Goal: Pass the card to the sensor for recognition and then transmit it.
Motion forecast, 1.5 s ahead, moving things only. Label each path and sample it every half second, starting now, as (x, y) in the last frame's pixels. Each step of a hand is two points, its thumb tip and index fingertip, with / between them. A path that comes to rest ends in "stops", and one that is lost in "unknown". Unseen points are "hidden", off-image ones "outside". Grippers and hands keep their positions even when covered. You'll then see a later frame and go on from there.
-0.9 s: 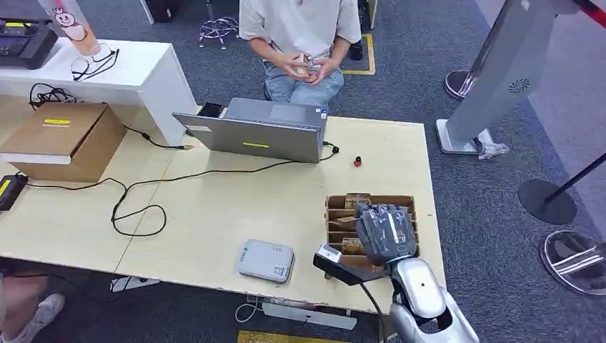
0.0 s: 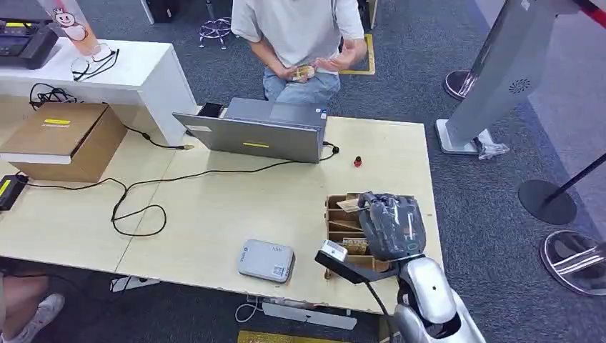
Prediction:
tan printed card: (350, 205) (350, 198) (349, 186) (347, 175)
small stack of tan cards: (302, 73) (292, 78) stops
robot hand: (361, 210)/(361, 202) (362, 204)/(361, 196) (362, 192)/(360, 185) (361, 183)/(359, 176)
human hand on the right: (339, 53)/(316, 62) (334, 90)/(321, 103) (331, 137)/(334, 147) (326, 149)/(330, 159)

